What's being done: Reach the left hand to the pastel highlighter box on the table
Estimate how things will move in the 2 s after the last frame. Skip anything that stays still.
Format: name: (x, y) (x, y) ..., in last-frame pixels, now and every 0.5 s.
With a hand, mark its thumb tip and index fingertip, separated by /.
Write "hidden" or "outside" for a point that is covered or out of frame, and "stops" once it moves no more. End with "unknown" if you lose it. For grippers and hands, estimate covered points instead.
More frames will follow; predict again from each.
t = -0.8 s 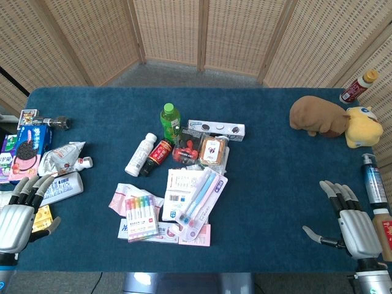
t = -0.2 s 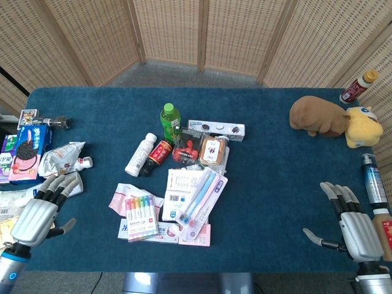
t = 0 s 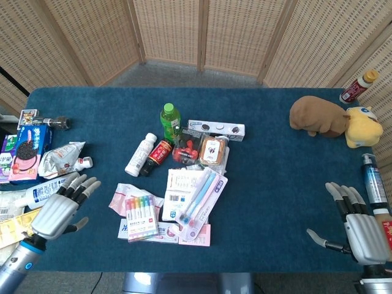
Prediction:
pastel highlighter box: (141, 218) (141, 218) (146, 217) (150, 212) (149, 196)
white toothpaste box: (149, 232) (149, 232) (157, 234) (162, 234) (162, 233)
small pink box: (195, 235) (195, 235) (203, 237) (209, 238) (210, 238)
pink soft packet: (136, 203) (136, 203) (138, 202) (141, 198) (142, 197)
left robot hand: (87, 219)/(100, 183) (114, 217)/(134, 187) (131, 217)/(151, 190) (138, 211)/(156, 191) (131, 194)/(140, 183)
right robot hand: (307, 230)/(326, 184) (314, 232)/(336, 186) (317, 234)/(339, 188) stops

